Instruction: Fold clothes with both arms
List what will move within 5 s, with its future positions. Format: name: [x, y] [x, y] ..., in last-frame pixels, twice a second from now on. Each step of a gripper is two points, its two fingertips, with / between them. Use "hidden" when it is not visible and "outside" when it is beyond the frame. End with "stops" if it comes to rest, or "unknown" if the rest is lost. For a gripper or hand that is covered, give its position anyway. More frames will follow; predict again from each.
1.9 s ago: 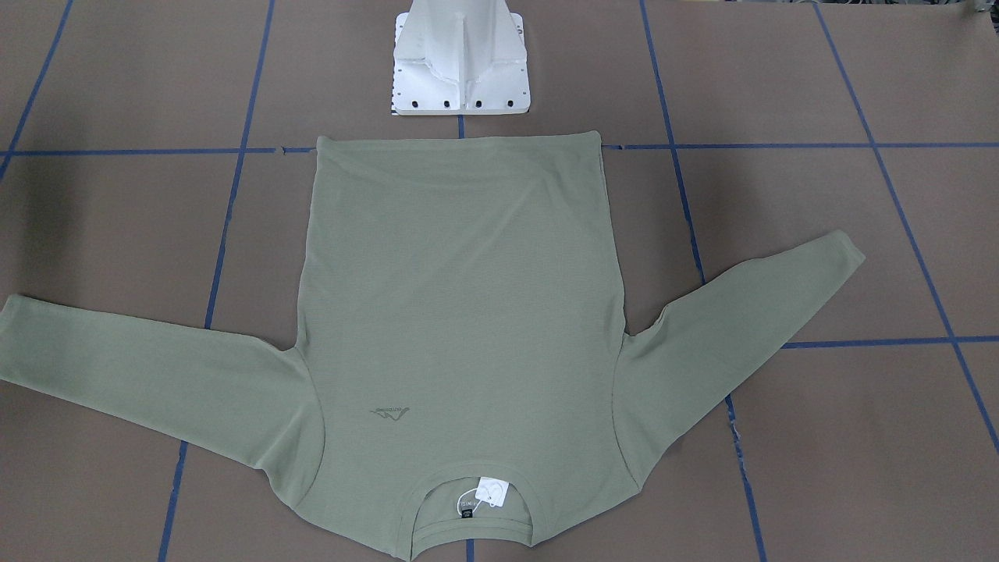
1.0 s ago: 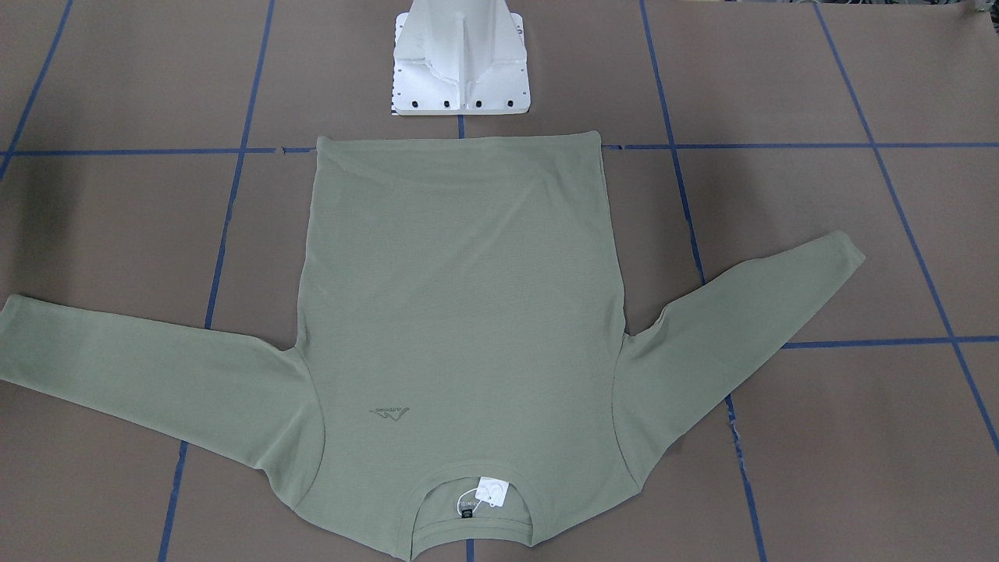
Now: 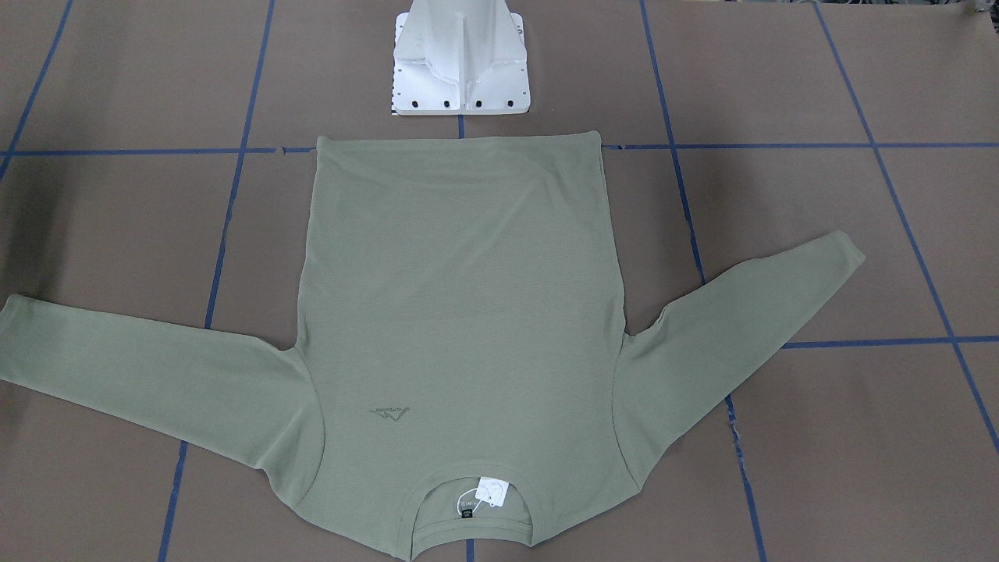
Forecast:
green long-sleeve shirt: [443, 345] [443, 345] [443, 345] [443, 345] [443, 345] [443, 345] [450, 345] [464, 345] [476, 345] [488, 345] [493, 345]
robot's left gripper: outside outside outside outside outside outside outside outside/[991, 196] stops
robot's right gripper: outside outside outside outside outside outside outside [111, 348]/[110, 348] [340, 338]/[337, 338] [499, 361]/[497, 361] [565, 371]/[562, 371]

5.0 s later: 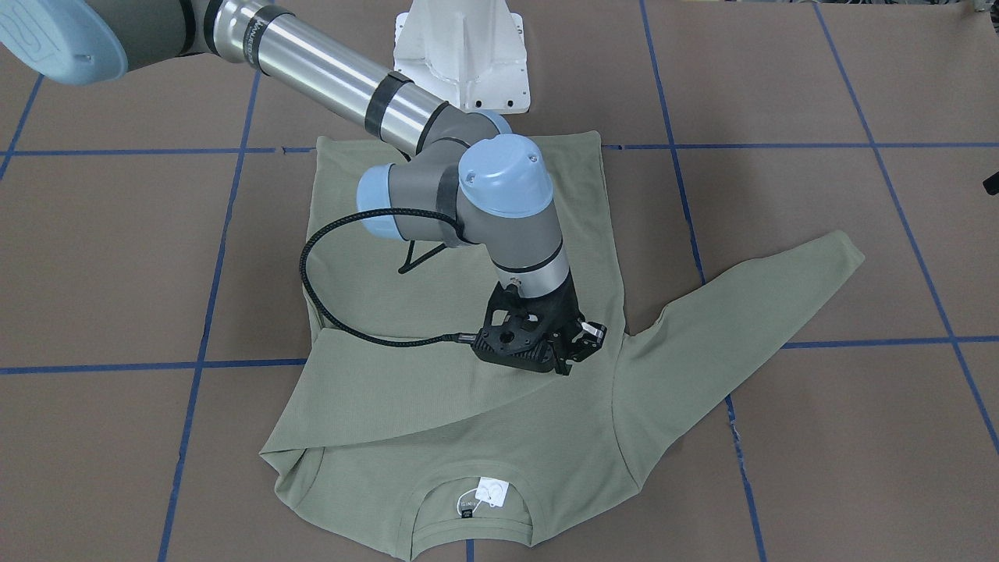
robot's left gripper: outside/[988, 190] outside/[988, 190] outside/[987, 189] outside/[986, 190] outside/[985, 190] outside/[969, 193] [985, 223]/[937, 207] [947, 234]/[900, 224] [915, 238]/[869, 231] [899, 248]/[855, 240] [883, 249]/[841, 240]
robot's right gripper: [567, 370]/[565, 370] [598, 355]/[595, 355] [615, 350]/[612, 350] [628, 345]/[626, 345] [645, 335]/[639, 335] [684, 330]/[625, 324] [611, 344]/[548, 333] [479, 342]/[423, 332] [420, 340]/[367, 333] stops

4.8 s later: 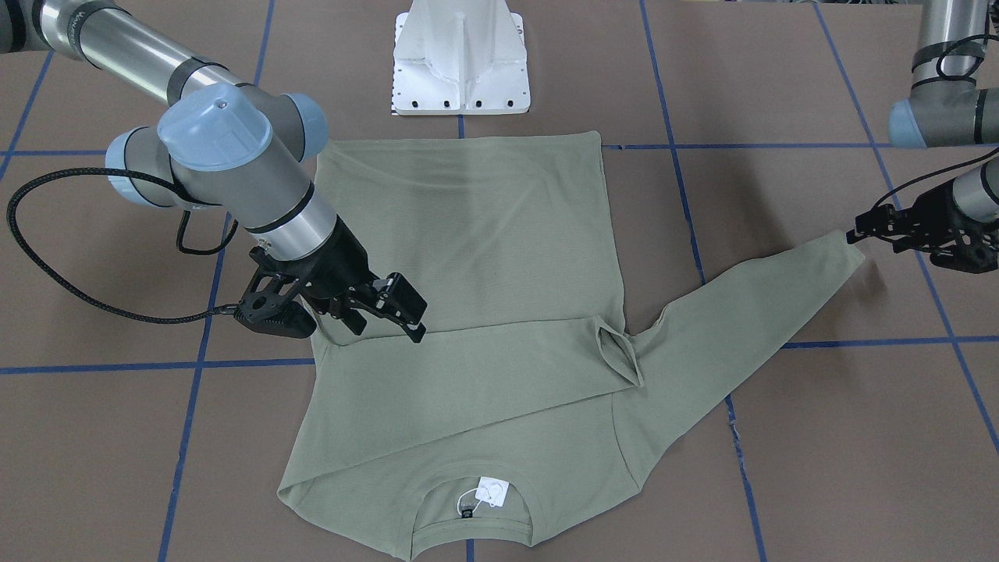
green long-sleeve shirt: [496, 343] [496, 343] [496, 343] [496, 343] [496, 343] [490, 343] [481, 343] [472, 343] [466, 343] stops
robot's left gripper: [892, 249]/[848, 240] [875, 249]/[834, 239] [868, 250]/[830, 240] [864, 253]/[831, 245] [840, 255]/[837, 254] [803, 235]/[802, 235] [664, 232]/[663, 231] [481, 276]/[480, 276] [339, 305]/[338, 305] [307, 316]/[305, 316] [321, 295]/[290, 294]
robot's right gripper: [419, 338]/[365, 331] [418, 337]/[364, 330] [415, 337]/[361, 330] [412, 334]/[359, 328] [408, 333]/[355, 326] [390, 321]/[339, 315] [349, 324]/[299, 317] [243, 334]/[192, 328] [123, 333]/[72, 329] [103, 332]/[53, 326] [138, 326]/[89, 319]

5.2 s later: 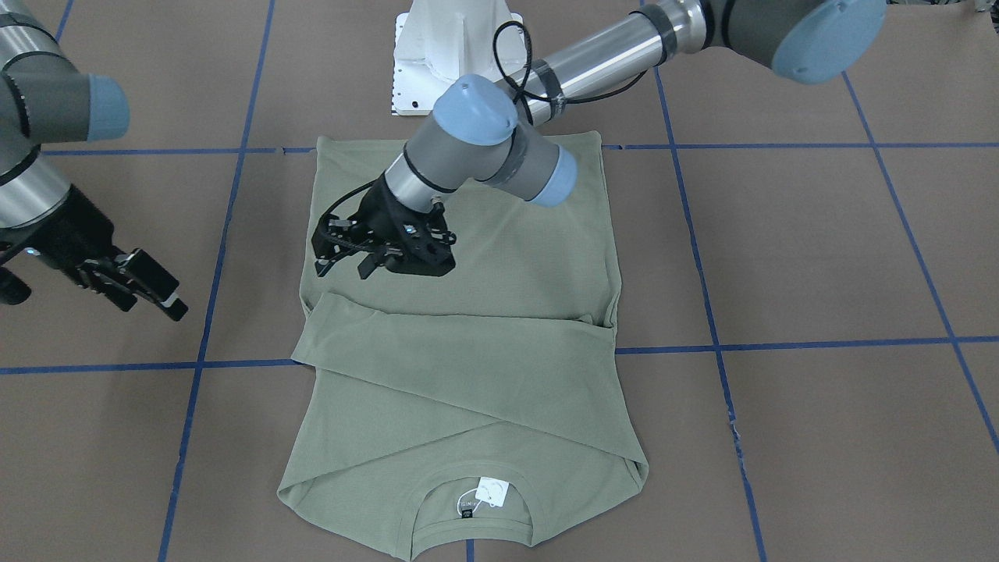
robot's left gripper: [358, 276]/[318, 273] [468, 227]/[432, 218] [500, 209]/[465, 199] [502, 208]/[466, 197] [505, 208]/[469, 198] [505, 208]/[468, 197] [510, 206]/[472, 195] [566, 163]/[532, 160] [600, 146]/[566, 152] [607, 145]/[576, 153] [602, 141]/[575, 148]
robot's right gripper: [183, 314]/[137, 306] [291, 227]/[251, 219] [338, 168]/[300, 159] [350, 151]/[312, 142] [346, 151]/[311, 141] [342, 152]/[315, 144] [334, 142]/[333, 142] [338, 135]/[337, 134] stops

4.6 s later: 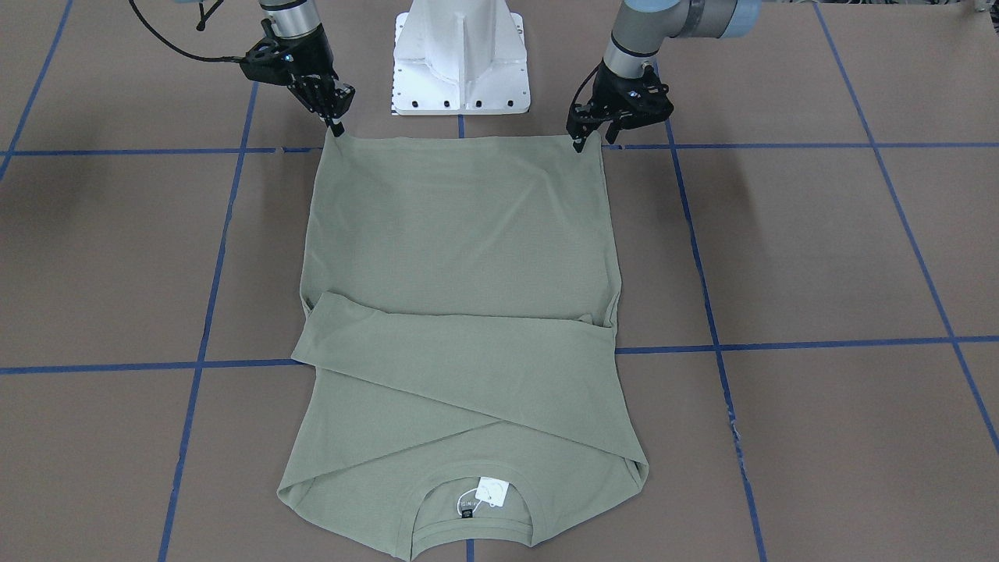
green long-sleeve shirt: [462, 343] [462, 342] [462, 341] [463, 352] [465, 369] [466, 386] [467, 394] [467, 400] stops
robot's left gripper: [606, 144]/[576, 152] [600, 140]/[575, 147] [582, 135]/[581, 136] [566, 85]/[565, 85] [571, 146]/[570, 147] [619, 271]/[617, 272] [648, 361]/[646, 362] [657, 407]/[656, 408] [662, 427]/[661, 427] [663, 427]/[660, 428] [673, 423]/[650, 430]
robot's right gripper: [340, 136]/[339, 135] [341, 136]/[339, 135] [341, 135]/[340, 135] [323, 124]/[321, 124] [316, 170]/[314, 169] [299, 302]/[297, 302] [292, 409]/[290, 408] [300, 440]/[298, 439] [300, 458]/[298, 457] [299, 461]/[296, 460] [317, 457]/[276, 439]

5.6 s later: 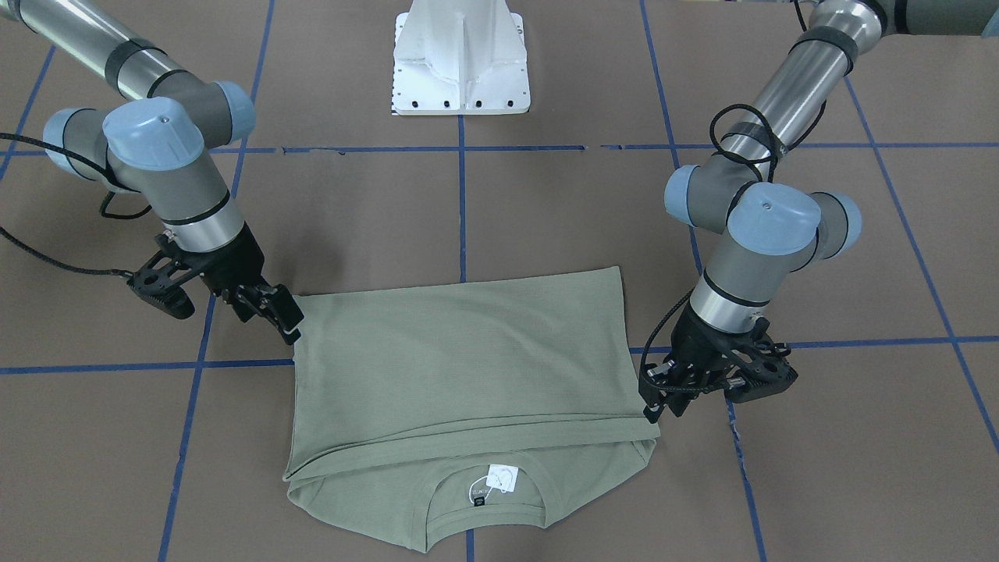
green long-sleeve shirt: [467, 403] [467, 403] [467, 403] [467, 403] [460, 390] [433, 342] [410, 299] [403, 276] stops
robot's left gripper: [673, 414]/[649, 420] [672, 409]/[649, 415] [672, 408]/[648, 413] [672, 408]/[648, 413] [672, 408]/[649, 413] [663, 385]/[640, 388] [644, 322]/[621, 322] [623, 286]/[597, 286] [606, 263]/[576, 263] [600, 252]/[572, 255] [587, 254]/[560, 258]
robot's right gripper: [294, 343]/[252, 322] [317, 311]/[279, 291] [323, 307]/[287, 288] [314, 306]/[296, 297] [304, 296]/[302, 295] [304, 213]/[303, 213] [339, 122]/[338, 121] [346, 95]/[332, 90] [333, 132]/[297, 117] [297, 177]/[260, 165] [276, 204]/[235, 193]

